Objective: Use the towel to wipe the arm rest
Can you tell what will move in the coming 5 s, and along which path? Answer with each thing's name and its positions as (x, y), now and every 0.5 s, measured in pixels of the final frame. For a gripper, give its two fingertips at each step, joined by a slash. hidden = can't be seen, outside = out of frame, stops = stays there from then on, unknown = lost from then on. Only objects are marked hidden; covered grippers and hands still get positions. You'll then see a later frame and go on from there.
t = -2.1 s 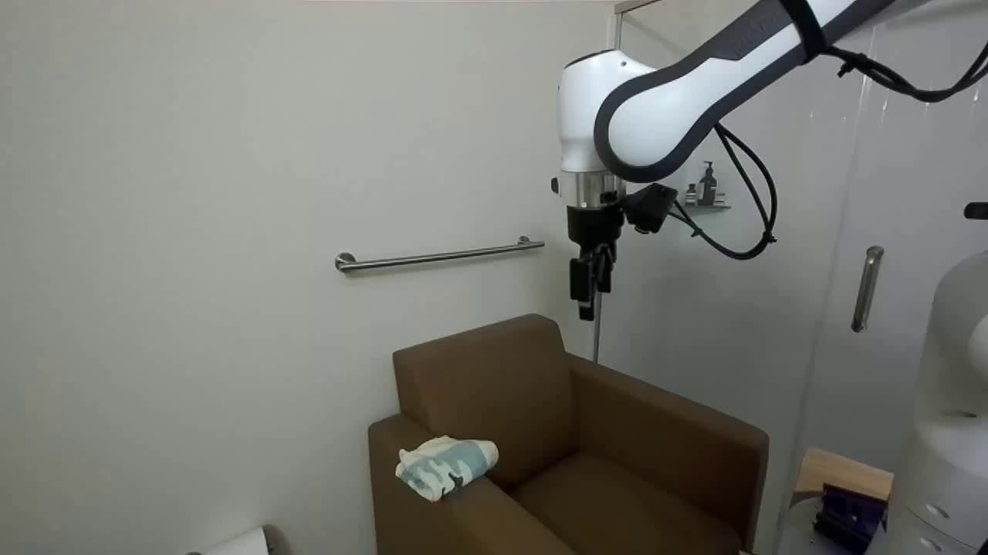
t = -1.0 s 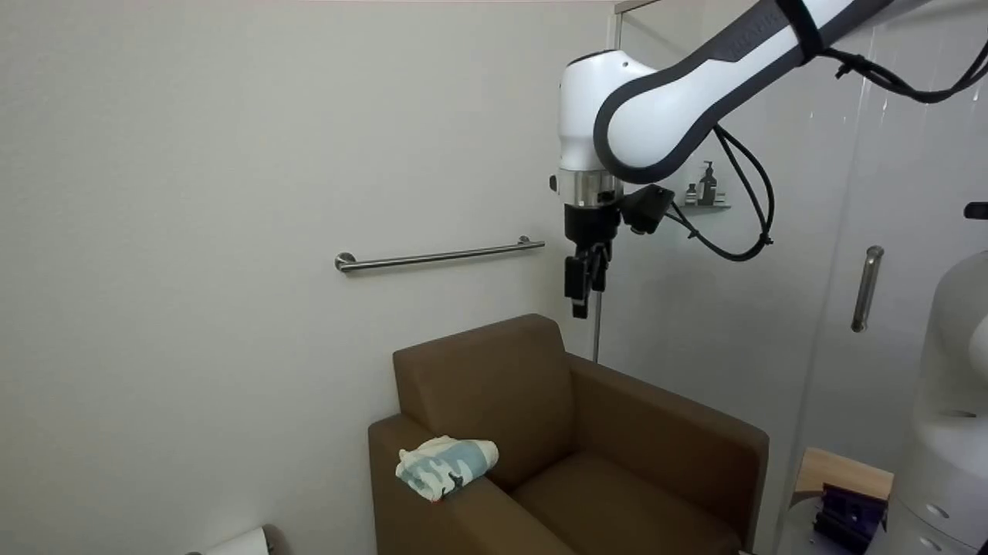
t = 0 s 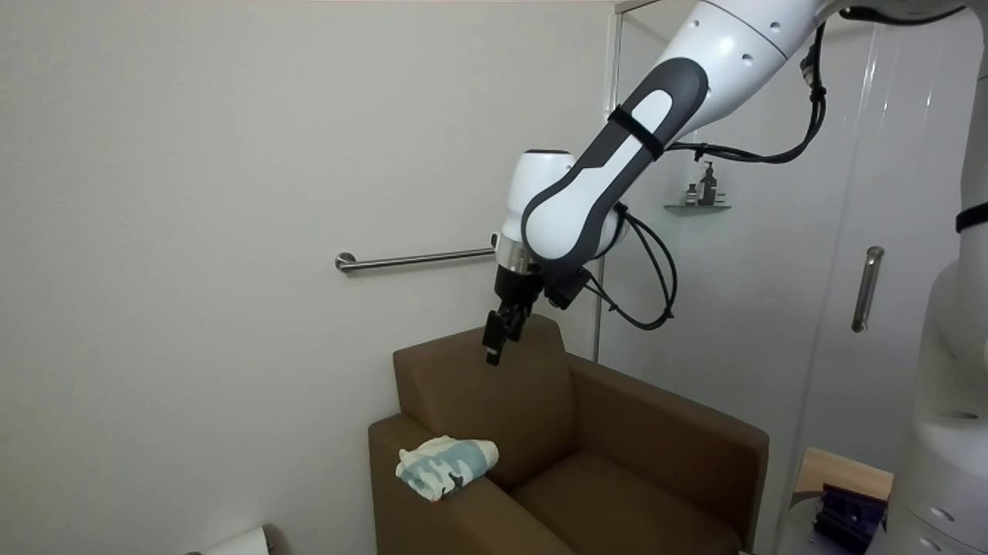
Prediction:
gripper: (513, 342)/(493, 363) (506, 360)/(484, 380) (485, 409)/(460, 431) (472, 430)/(447, 452) (461, 436)/(436, 458) (451, 456)/(426, 480) (445, 471)/(432, 486) (445, 474)/(441, 477) (454, 448)/(440, 461) (462, 448)/(441, 470) (464, 461)/(450, 479)

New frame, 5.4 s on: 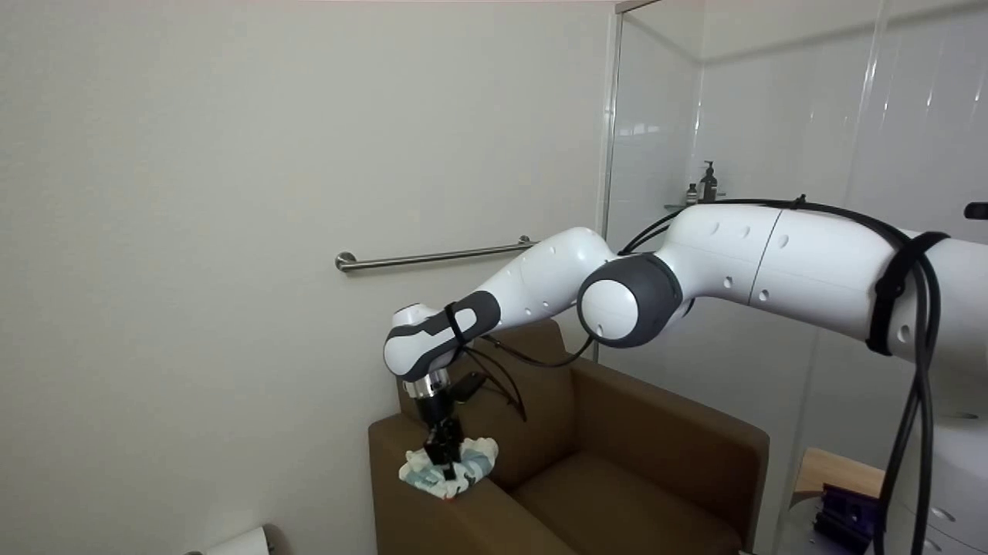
white and blue patterned towel: (449, 467) (450, 469) (454, 478) (462, 495) (474, 512) (474, 508) (457, 470) (451, 467) (447, 466) (454, 479) (469, 492)
gripper: (459, 469)/(452, 478) (459, 478)/(458, 481) (465, 486)/(463, 489) (470, 507)/(468, 510) (482, 524)/(478, 527) (482, 519)/(478, 522) (465, 474)/(461, 477) (450, 467)/(446, 470) (454, 475)/(452, 477) (463, 489)/(461, 491) (478, 502)/(476, 504)

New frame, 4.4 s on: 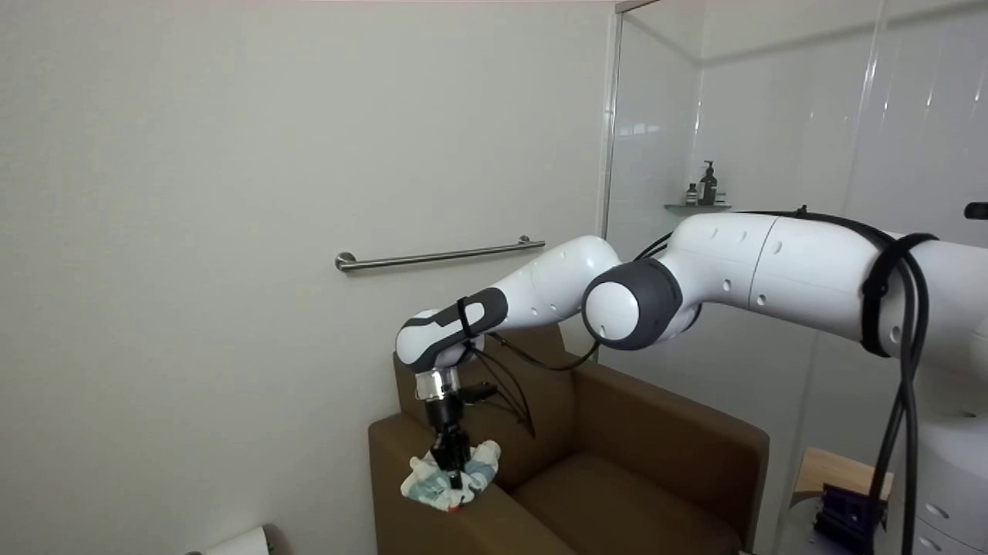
white and blue patterned towel: (452, 476) (465, 489) (484, 504) (503, 518) (508, 522) (485, 503) (455, 476) (448, 471) (448, 486) (452, 486) (487, 507)
gripper: (462, 486)/(459, 488) (475, 499)/(472, 501) (489, 516)/(486, 518) (520, 539)/(516, 542) (526, 541)/(522, 544) (490, 511)/(486, 514) (454, 482)/(451, 484) (450, 475)/(447, 477) (453, 491)/(451, 493) (462, 486)/(459, 488) (485, 505)/(481, 507)

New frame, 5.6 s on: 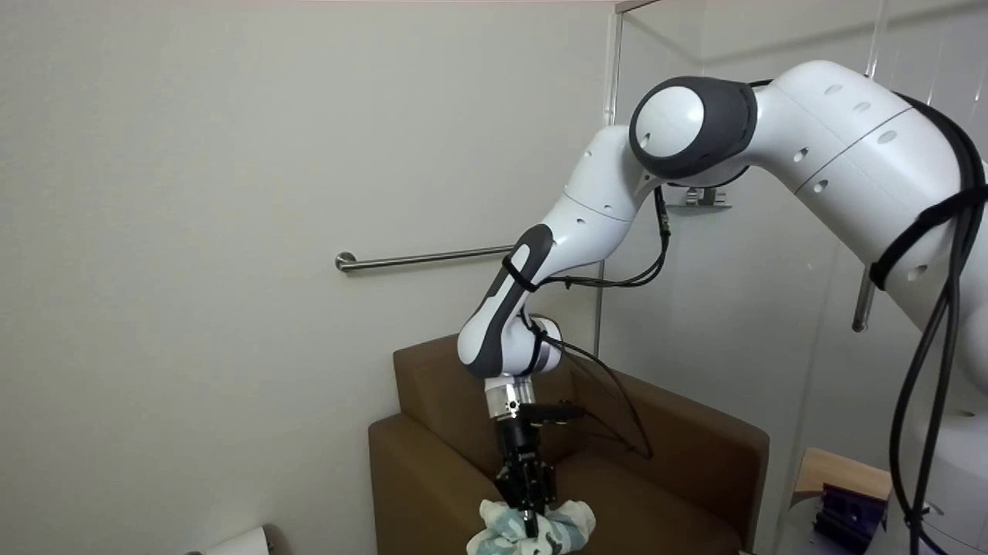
white and blue patterned towel: (531, 533) (548, 544) (519, 529) (474, 494) (456, 481) (459, 486) (469, 492) (494, 511) (522, 536) (525, 536) (517, 530)
gripper: (539, 534)/(534, 536) (559, 553)/(555, 553) (512, 541)/(508, 542) (460, 491)/(456, 493) (447, 483)/(443, 484) (452, 493)/(449, 495) (471, 496)/(468, 498) (500, 511)/(497, 513) outside outside (513, 540)/(510, 542)

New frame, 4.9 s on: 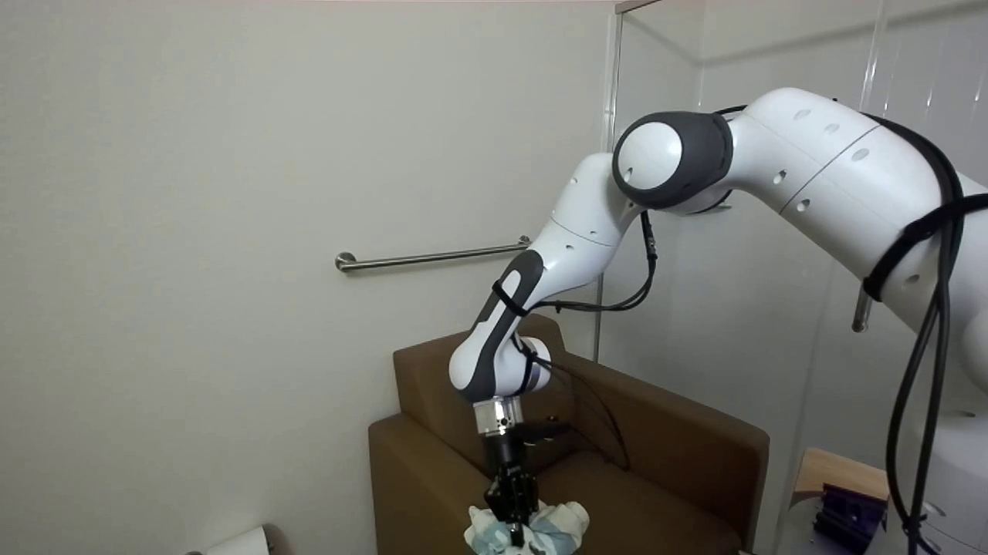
white and blue patterned towel: (526, 535) (494, 517) (466, 493) (448, 476) (450, 478) (469, 493) (488, 508) (516, 527) (529, 532) (505, 509) (480, 486)
gripper: (525, 545)/(521, 547) (493, 530)/(490, 533) (456, 498)/(453, 501) (442, 482)/(439, 484) (444, 486)/(442, 488) (470, 494)/(467, 495) (490, 512)/(487, 513) (521, 532)/(517, 533) (547, 536)/(544, 538) (527, 509)/(524, 511) (477, 481)/(474, 483)

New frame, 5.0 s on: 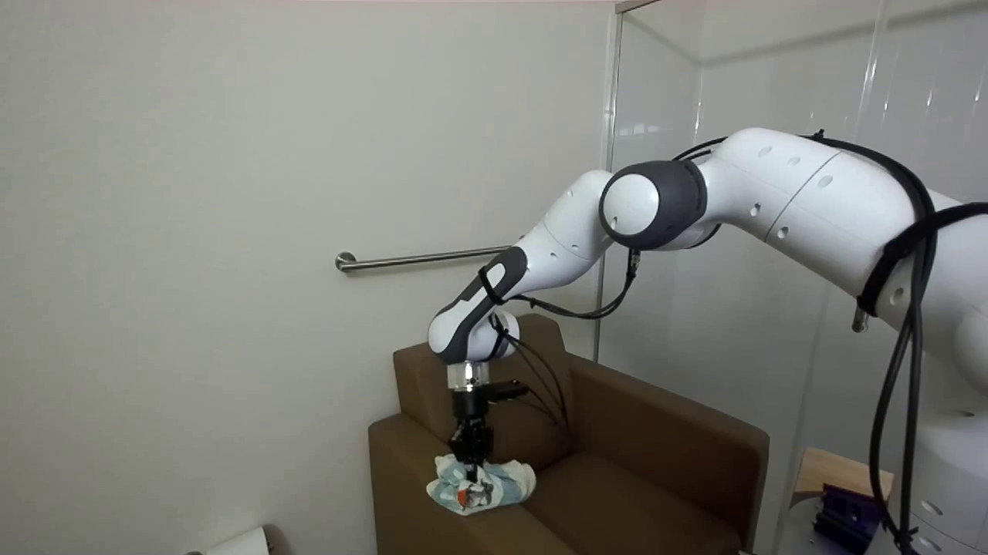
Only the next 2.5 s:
white and blue patterned towel: (480, 486) (468, 478) (457, 471) (448, 466) stops
gripper: (477, 481)/(474, 483) (438, 449)/(435, 451) (443, 455)/(439, 457) (446, 446)/(431, 455) (437, 416)/(413, 429) unknown

